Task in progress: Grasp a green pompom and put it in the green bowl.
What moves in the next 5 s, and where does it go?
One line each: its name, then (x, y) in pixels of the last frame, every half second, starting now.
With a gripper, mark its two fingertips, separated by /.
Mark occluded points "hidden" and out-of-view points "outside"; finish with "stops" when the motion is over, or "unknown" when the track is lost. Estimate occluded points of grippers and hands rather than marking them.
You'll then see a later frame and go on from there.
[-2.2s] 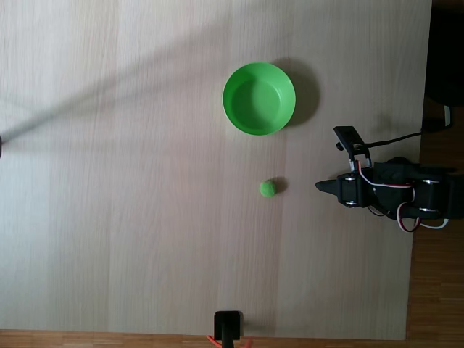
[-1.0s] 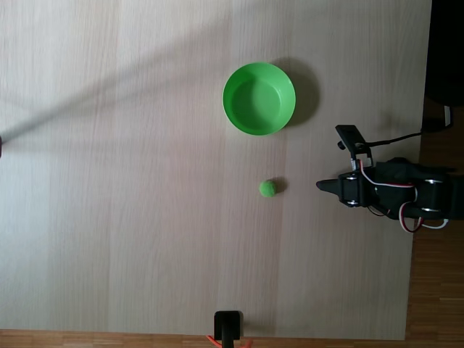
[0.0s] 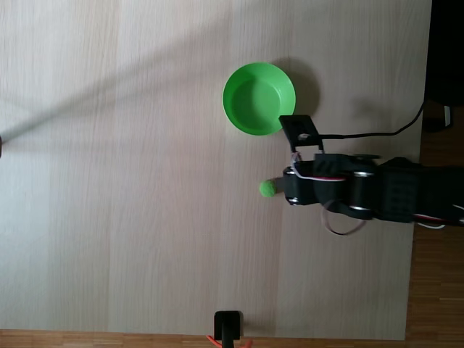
green pompom: (268, 189) (268, 189) hidden hidden hidden hidden hidden hidden (270, 130) (272, 123) (274, 116)
gripper: (280, 179)/(280, 179) (280, 179)/(269, 180) (270, 188)/(256, 191) (272, 188)/(258, 191) (274, 184)/(259, 187) (273, 178)/(259, 179) (274, 177)/(262, 178) (273, 177)/(267, 177) (266, 154)/(260, 154) (283, 98)/(277, 97) (276, 94)/(256, 89)

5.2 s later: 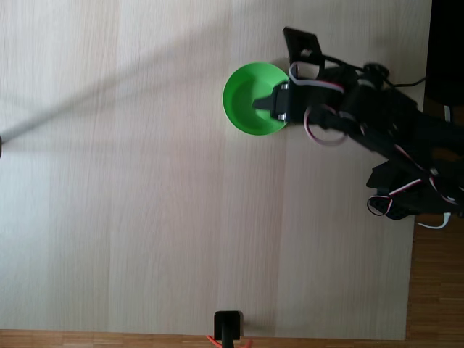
gripper: (271, 102)/(253, 100) (288, 178)/(287, 178) (306, 184)/(306, 184) (308, 189)/(308, 189) (307, 185)/(307, 185) stops

